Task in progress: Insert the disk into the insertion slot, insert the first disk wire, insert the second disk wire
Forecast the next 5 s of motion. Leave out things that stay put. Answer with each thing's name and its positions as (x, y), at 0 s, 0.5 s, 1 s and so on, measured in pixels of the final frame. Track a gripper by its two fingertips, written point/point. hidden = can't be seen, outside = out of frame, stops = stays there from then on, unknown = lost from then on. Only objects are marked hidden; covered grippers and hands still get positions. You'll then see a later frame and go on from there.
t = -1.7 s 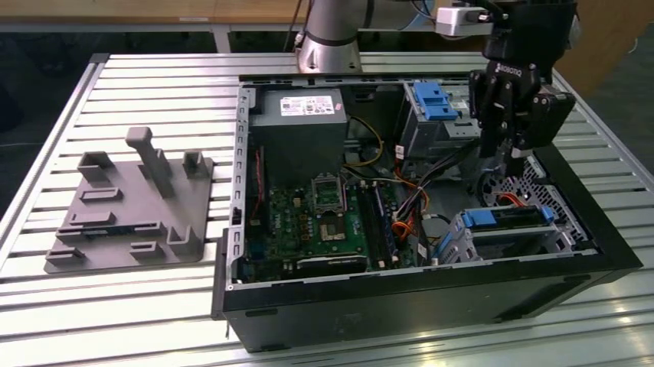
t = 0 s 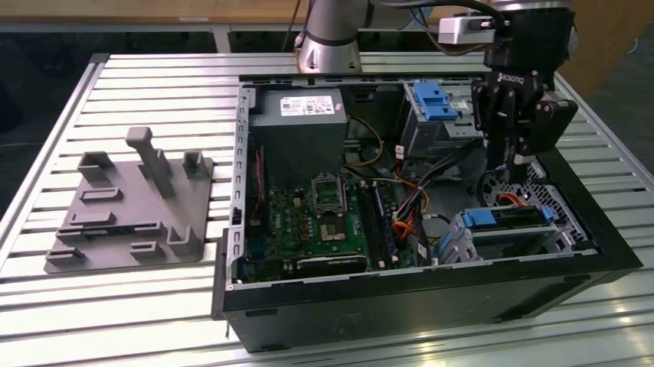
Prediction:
gripper: (491, 169)/(514, 183) (492, 171)/(512, 182) (492, 172)/(510, 182) (493, 173)/(508, 181) (493, 173)/(508, 181) (495, 175)/(505, 180) stops

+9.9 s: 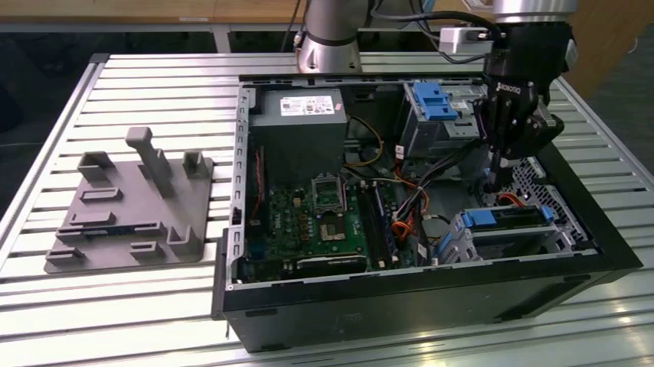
gripper: (497, 184)/(498, 184) (496, 183)/(499, 185) (493, 180)/(499, 185) (488, 176)/(495, 182) (487, 176)/(490, 178) (485, 175)/(487, 177) (485, 175)/(487, 177) (487, 175)/(489, 177) stops

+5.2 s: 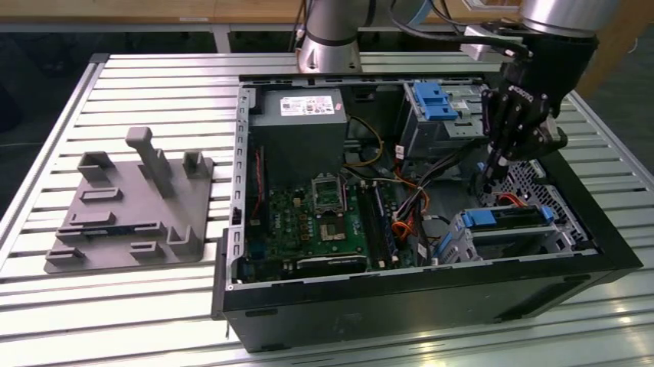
disk wire with blue connector: (477, 174) (479, 174) (481, 174) (484, 176) (487, 177) (489, 177) (489, 178) (491, 179) (493, 180) stops
gripper: (491, 176)/(493, 178) (493, 173)/(495, 175) (495, 174)/(497, 177) (498, 178)/(499, 180) (503, 179)/(504, 181) (504, 180)/(506, 182) (504, 181)/(506, 183) (505, 183)/(507, 185) (507, 185)/(508, 188) (508, 188)/(510, 191) (510, 190)/(512, 193)

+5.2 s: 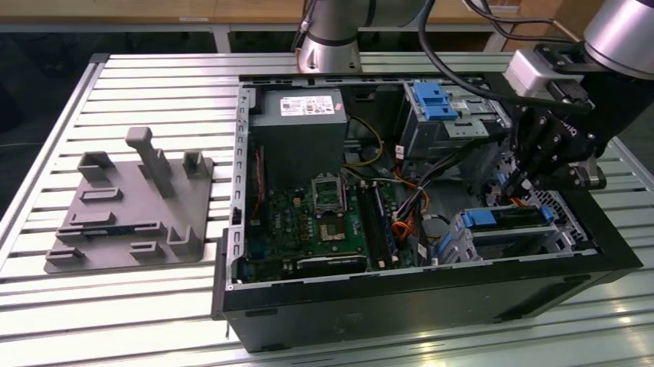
gripper: (511, 191)/(513, 194) (513, 194)/(515, 197) (515, 198)/(517, 201) (516, 199)/(517, 201) (517, 199)/(518, 202) (518, 201)/(520, 204) (519, 202)/(520, 205) stops

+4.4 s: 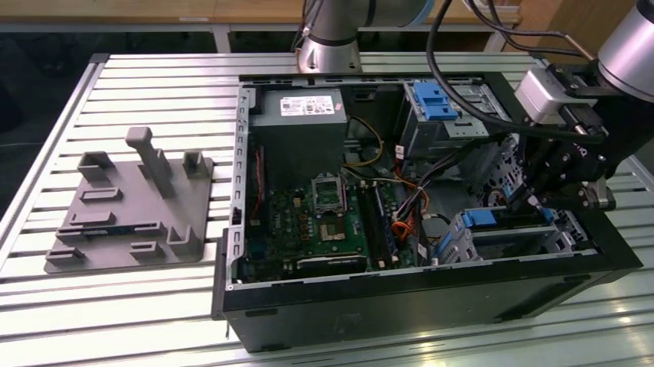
gripper: (517, 205)/(518, 208) (516, 206)/(518, 209) (517, 207)/(518, 210) (516, 207)/(518, 210) (516, 208)/(518, 211) (516, 209)/(517, 212) (513, 207)/(519, 216) (513, 202)/(522, 219) (519, 194)/(529, 211) (530, 183)/(539, 198) (540, 183)/(540, 184)

